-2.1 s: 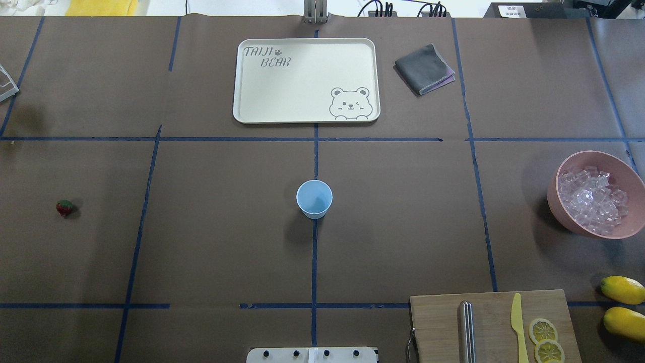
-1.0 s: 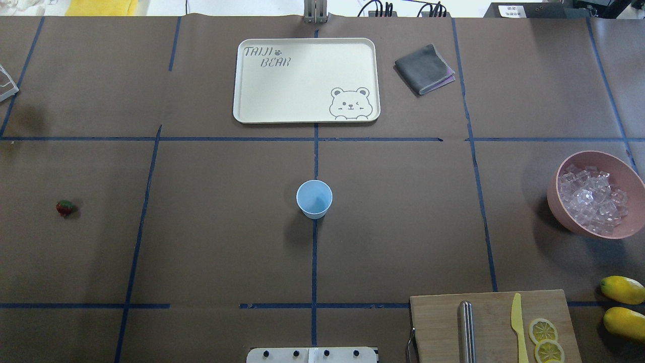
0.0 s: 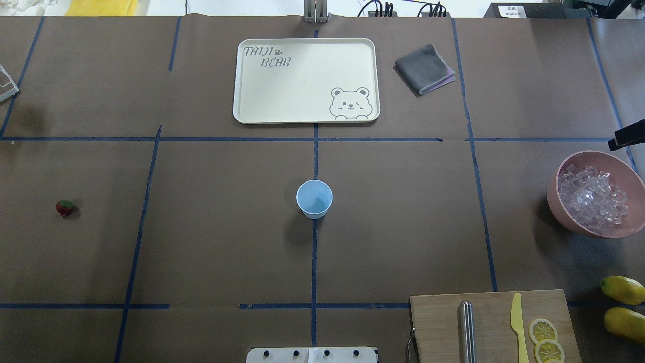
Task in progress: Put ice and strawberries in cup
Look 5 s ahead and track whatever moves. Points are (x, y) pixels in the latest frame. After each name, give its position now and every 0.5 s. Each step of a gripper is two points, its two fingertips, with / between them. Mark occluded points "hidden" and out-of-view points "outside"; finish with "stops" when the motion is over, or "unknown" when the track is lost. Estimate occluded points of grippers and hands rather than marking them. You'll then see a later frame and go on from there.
clear ice cube: (594, 185) (594, 185) (594, 185) (594, 185) (594, 185) (594, 185) (599, 171) (606, 152) (561, 140) (497, 137) (422, 149)
robot's right gripper: (611, 147)/outside (599, 161)/(638, 159) (587, 170)/(624, 168) (580, 174)/(613, 173) (585, 182)/(614, 180) (591, 184)/(602, 183) (597, 172)/(607, 171) (601, 150)/(613, 150) (555, 139)/(566, 138) (487, 136)/(500, 134) (412, 152)/(425, 150)

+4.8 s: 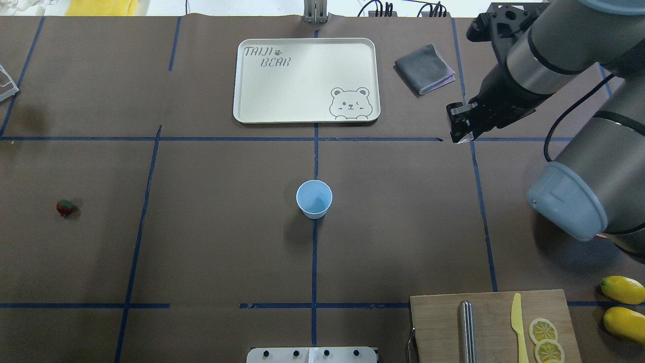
clear ice cube: (464, 138) (381, 160) (321, 170) (315, 186) (313, 194) (316, 202) stops
robot's right gripper: (451, 140)/(464, 138) (371, 162)/(385, 160) (316, 169)/(329, 169) (307, 187)/(319, 186) (306, 192)/(319, 191) (293, 190)/(332, 187) (319, 157)/(362, 155) (394, 131)/(436, 126) (481, 132)/(521, 120) (567, 145)/(605, 131) (597, 164)/(634, 150)

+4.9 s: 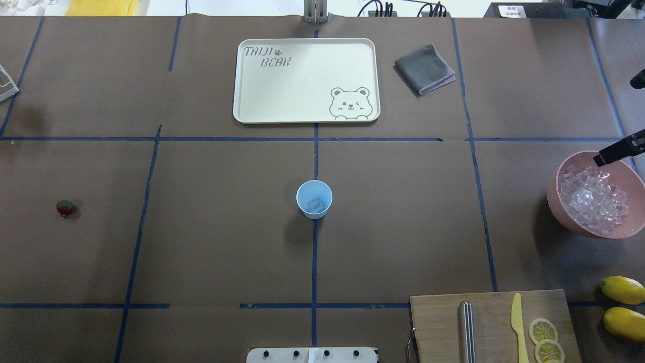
clear ice cube: (582, 201) (582, 201) (582, 201) (582, 201) (582, 201) (582, 201) (582, 201) (583, 200) (586, 177) (572, 148) (501, 139)
robot's right gripper: (596, 162)/(633, 148) (589, 169)/(626, 156) (580, 181)/(616, 168) (573, 190)/(607, 177) (573, 196)/(604, 184) (571, 200)/(599, 189) (570, 202)/(595, 192) (578, 202)/(588, 198) (587, 189)/(595, 186) (572, 146)/(582, 143) (493, 132)/(503, 131)

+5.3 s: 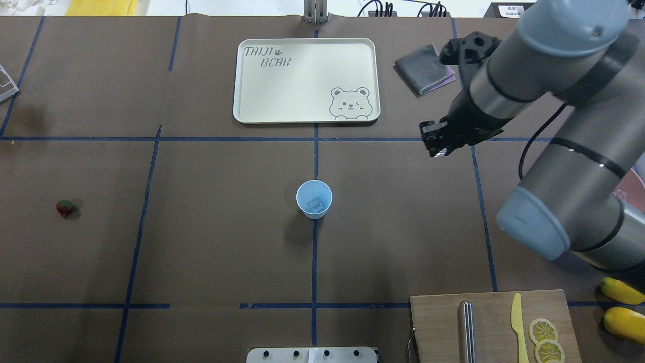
clear ice cube: (439, 153) (356, 173) (322, 183) (314, 200) (313, 204) stops
robot's right gripper: (432, 152)/(443, 151) (348, 172)/(359, 172) (313, 181)/(324, 181) (309, 198)/(319, 197) (303, 199)/(321, 197) (294, 188)/(336, 185) (341, 156)/(385, 153) (426, 144)/(468, 134) (525, 150)/(563, 136) (604, 172)/(638, 153) (626, 189)/outside

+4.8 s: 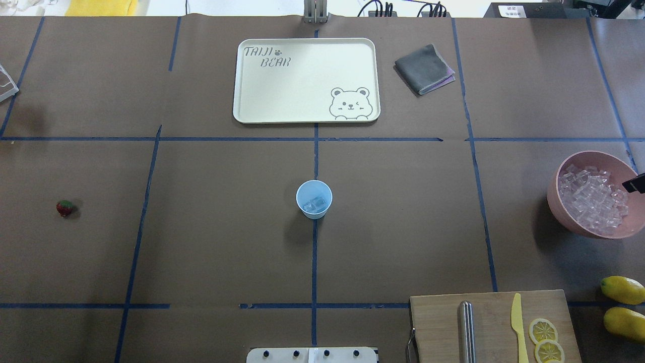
clear ice cube: (604, 224) (604, 224) (604, 224) (604, 224) (604, 224) (604, 224) (604, 224) (609, 227) (610, 207) (559, 169) (489, 141)
robot's right gripper: (624, 186)/outside (619, 190)/outside (596, 202)/(628, 187) (596, 213)/(626, 198) (596, 221)/(626, 205) (594, 223)/(620, 209) (600, 221)/(611, 215) (605, 222)/(615, 216) (606, 203)/(617, 197) (574, 160)/(587, 156) (473, 137)/(488, 135)

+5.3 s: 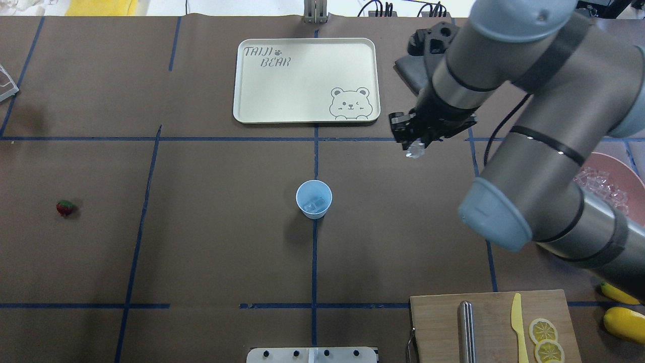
clear ice cube: (415, 150) (332, 160) (310, 179) (312, 192) (315, 203) stops
robot's right gripper: (407, 146)/(422, 144) (320, 155)/(336, 154) (297, 176)/(312, 175) (304, 187)/(318, 186) (293, 187)/(330, 184) (315, 146)/(358, 143) (406, 90)/(448, 84) (535, 59)/(574, 47) outside outside outside

